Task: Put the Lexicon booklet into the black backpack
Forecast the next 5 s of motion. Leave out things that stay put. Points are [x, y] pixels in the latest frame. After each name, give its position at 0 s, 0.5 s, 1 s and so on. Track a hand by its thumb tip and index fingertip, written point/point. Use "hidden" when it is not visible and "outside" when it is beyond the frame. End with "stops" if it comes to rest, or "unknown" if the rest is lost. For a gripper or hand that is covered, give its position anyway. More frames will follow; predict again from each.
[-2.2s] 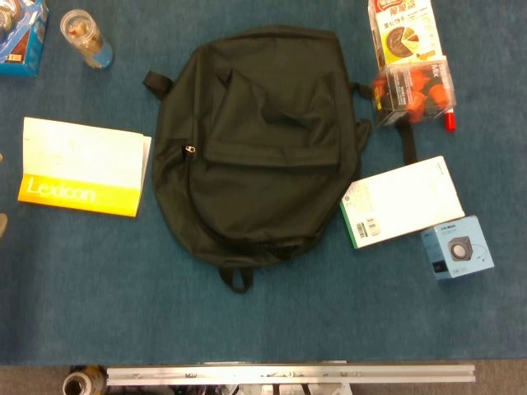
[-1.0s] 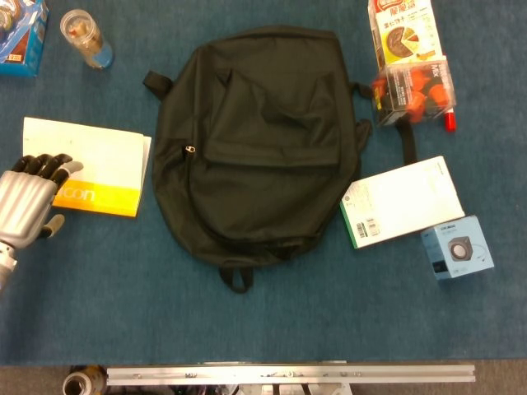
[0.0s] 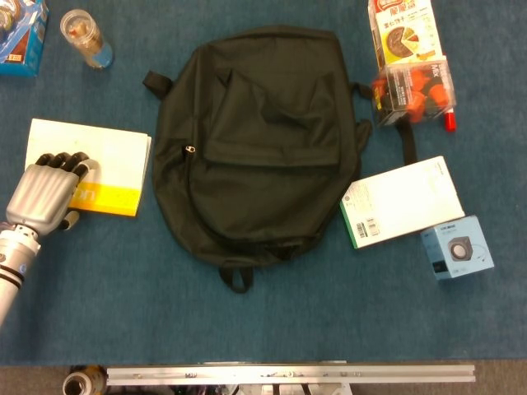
white and yellow Lexicon booklet: [86, 168] [86, 167] [90, 157] [88, 135] [84, 127] [80, 123] [80, 133] [86, 147] [90, 168] [96, 173] [103, 178]
left robot hand: [76, 215]/[95, 165] [83, 211]/[101, 163] [93, 198]/[104, 159] [89, 172]/[96, 150] [85, 158]/[91, 144] [80, 151]/[85, 143] [72, 166]/[77, 158] [68, 186]/[75, 178] [71, 197]/[77, 193] [77, 203]/[82, 199] [82, 207]/[86, 203]
right robot hand: outside outside outside outside outside outside outside [413, 219]/[384, 153] [326, 241]/[289, 180] [295, 244]/[259, 196] [290, 210]/[274, 191]

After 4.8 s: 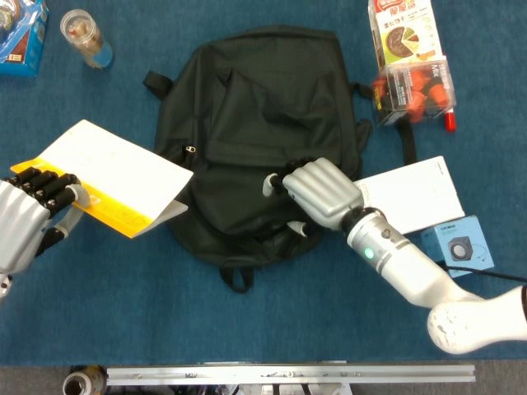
white and yellow Lexicon booklet: [102, 178] [104, 178] [119, 181] [180, 193] [211, 191] [200, 194] [208, 210] [243, 205] [239, 163] [211, 148] [216, 148]
left robot hand: [82, 207]/[86, 203] [80, 207]/[84, 202] [88, 209]/[93, 204] [142, 218]/[148, 213] [168, 219]/[176, 216] [158, 220]/[165, 218] [164, 229]/[171, 226] [201, 217]/[208, 213] [203, 177]/[208, 172] [177, 169]/[181, 163] [186, 173]/[191, 168]
right robot hand: [289, 224]/[267, 193] [286, 181]/[275, 165] [276, 132]/[267, 112] [267, 109]/[260, 86] [264, 97]/[257, 74] [264, 90]/[258, 67] [263, 86]/[257, 64] [255, 87]/[250, 65] [256, 84]/[251, 61] [256, 80]/[251, 57] [254, 79]/[249, 57]

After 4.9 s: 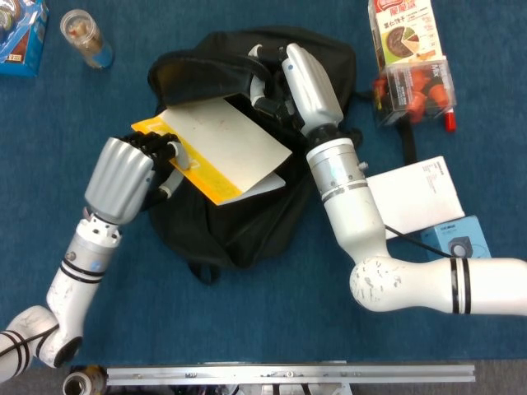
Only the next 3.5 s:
white and yellow Lexicon booklet: [212, 147] [230, 152] [233, 146] [234, 158] stops
left robot hand: [180, 172]/[185, 167] [207, 178]/[212, 173] [208, 172]/[215, 165] [199, 181]/[207, 123] [160, 186]/[161, 110] [87, 189]/[72, 109] [35, 175]/[9, 92] [19, 166]/[0, 86]
right robot hand: [255, 79]/[250, 56] [250, 81]/[245, 59] [248, 83]/[244, 61] [251, 81]/[246, 60] [254, 94]/[248, 74] [247, 146]/[233, 133] [270, 180]/[249, 81] [390, 138]/[389, 63]

